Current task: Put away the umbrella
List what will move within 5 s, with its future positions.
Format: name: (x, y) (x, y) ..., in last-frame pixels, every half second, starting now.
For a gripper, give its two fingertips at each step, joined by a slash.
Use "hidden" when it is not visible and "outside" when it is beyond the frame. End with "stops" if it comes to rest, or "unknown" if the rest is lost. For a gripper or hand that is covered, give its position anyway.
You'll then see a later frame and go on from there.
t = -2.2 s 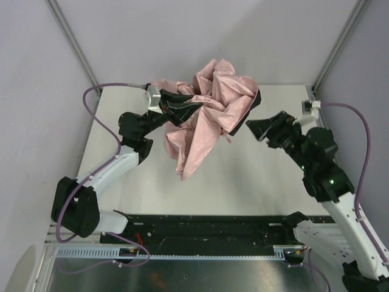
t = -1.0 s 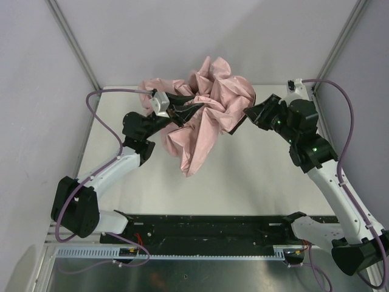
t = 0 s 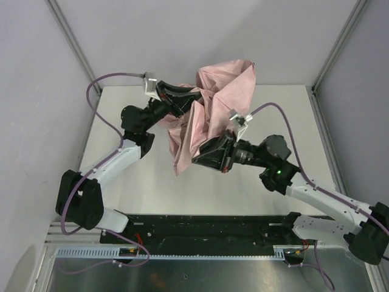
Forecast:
pink folding umbrella: (210, 111) (212, 115) (214, 119) (214, 116) (200, 112) (192, 117) (195, 119) (200, 115) (204, 116) (210, 125) (213, 134)
robot's left gripper: (199, 88)/(201, 92) (207, 91)/(207, 95) (207, 93)/(208, 96) (207, 90)/(208, 93) (188, 80)/(192, 81) (182, 88)/(187, 87) (185, 89)/(189, 89) (192, 89)/(196, 89) (204, 89)/(208, 91) (214, 98)/(217, 101) (219, 114)/(219, 119)
robot's right gripper: (192, 158)/(192, 158) (182, 157)/(182, 157) (181, 180)/(185, 170) (213, 171)/(220, 160) (194, 162)/(209, 147) (171, 138)/(171, 138) (179, 136)/(179, 136) (184, 117)/(184, 117) (178, 137)/(188, 128) (214, 149)/(230, 132) (245, 139)/(261, 128)

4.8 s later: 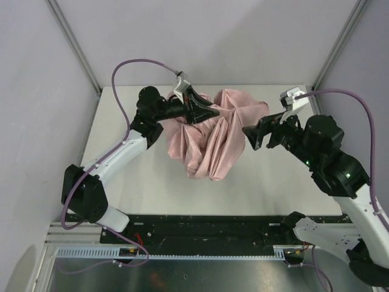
pink folding umbrella: (214, 131) (213, 137) (205, 133) (206, 133) (210, 133) (202, 133) (196, 132) (194, 130) (197, 132) (199, 147) (213, 155)
robot's left gripper: (218, 107)/(219, 112) (219, 119)/(219, 125) (223, 126)/(221, 132) (225, 121)/(224, 127) (226, 113)/(225, 118) (229, 121)/(228, 126) (231, 118)/(229, 124) (235, 117)/(232, 123) (237, 108)/(235, 114) (243, 112)/(234, 130) (219, 91)/(217, 104)
robot's right gripper: (243, 127)/(263, 117) (235, 148)/(248, 131) (208, 149)/(220, 130) (208, 138)/(225, 123) (222, 138)/(240, 127) (208, 138)/(221, 122) (201, 139)/(212, 119) (199, 132)/(207, 115) (203, 124)/(204, 120) (208, 143)/(210, 137) (224, 154)/(226, 149)

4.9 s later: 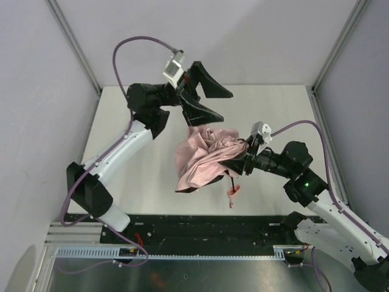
pink folding umbrella: (210, 159) (222, 144) (222, 144) (219, 152) (216, 160) (216, 163) (223, 157) (235, 152) (262, 131) (280, 106) (234, 129)
robot's left gripper: (232, 94)/(224, 116) (199, 118)/(201, 120) (220, 139)/(222, 141) (226, 144)/(227, 146) (227, 151)/(229, 156) (195, 125)/(210, 141) (208, 145)/(224, 161) (213, 159)/(213, 159) (170, 149)/(190, 157) (156, 151)/(175, 157) (157, 161)/(173, 164)
robot's right gripper: (219, 158)/(221, 152) (229, 146)/(232, 141) (225, 147)/(229, 142) (222, 154)/(225, 149) (216, 164)/(217, 158) (223, 159)/(226, 154) (224, 155)/(228, 151) (226, 162)/(228, 159) (239, 145)/(242, 142) (271, 97)/(278, 95) (218, 145)/(219, 140)

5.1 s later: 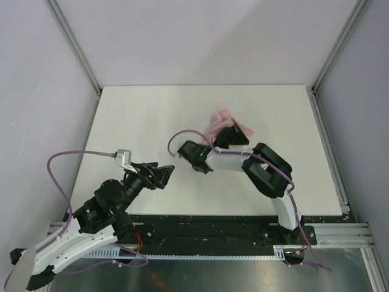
pink folding umbrella: (226, 135) (219, 150) (214, 160) (213, 161) (213, 161) (212, 161) (212, 163) (213, 164) (211, 168) (207, 173) (205, 176)
robot's left gripper: (158, 162)/(173, 165) (167, 169)/(177, 169) (174, 185)/(186, 180) (175, 183)/(184, 170) (177, 174)/(182, 159) (184, 168)/(189, 156) (189, 166)/(191, 161) (189, 171)/(191, 167) (190, 173)/(191, 170) (183, 172)/(187, 163) (170, 169)/(177, 158)
robot's right gripper: (216, 152)/(217, 146) (209, 172)/(210, 167) (202, 177)/(204, 172) (200, 178)/(201, 173) (198, 177)/(200, 173) (198, 176)/(199, 172) (197, 179)/(199, 174) (196, 187)/(202, 173) (198, 188)/(202, 177) (193, 184)/(194, 183) (190, 182)/(191, 181)

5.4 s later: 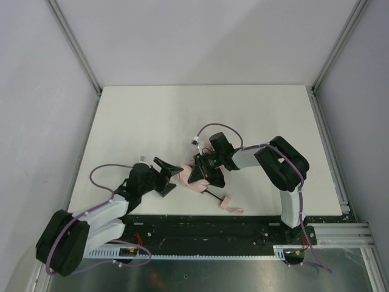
robot's left gripper: (175, 184)/(182, 168) (183, 179)/(187, 165) (183, 174)/(186, 168) (179, 174)/(182, 169) (179, 175)/(182, 170) (179, 176)/(182, 171) (179, 176)/(182, 171) (178, 177)/(181, 172) (179, 178)/(182, 173) stops
robot's right gripper: (190, 181)/(191, 180) (189, 182)/(190, 181) (189, 182)/(191, 180) (208, 157)/(221, 157) (223, 156)/(232, 167) (218, 160)/(218, 160) (231, 125)/(231, 125) (237, 123)/(237, 123) (228, 121)/(232, 122) (220, 122)/(234, 124) (212, 150)/(218, 155)

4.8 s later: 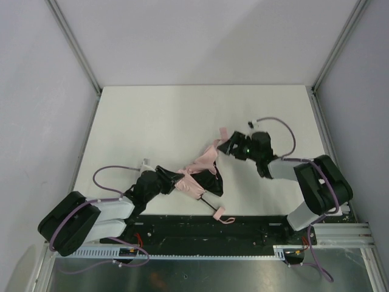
pink folding umbrella: (203, 175) (203, 175) (204, 174) (204, 174) (204, 174) (203, 173) (201, 170) (199, 167) (198, 164) stops
robot's left gripper: (180, 180)/(183, 175) (181, 181)/(184, 176) (181, 181)/(184, 176) (181, 182)/(184, 176) (181, 182)/(184, 176) (178, 182)/(182, 176) (176, 183)/(179, 176) (169, 182)/(175, 170) (163, 174)/(171, 159) (172, 178)/(178, 162) (177, 171)/(179, 165)
robot's right gripper: (218, 147)/(228, 150) (208, 142)/(212, 146) (217, 120)/(217, 120) (225, 105)/(226, 105) (236, 116)/(249, 114) (193, 184)/(199, 172) (186, 195)/(191, 181) (181, 183)/(183, 179) (180, 176)/(182, 174) stops

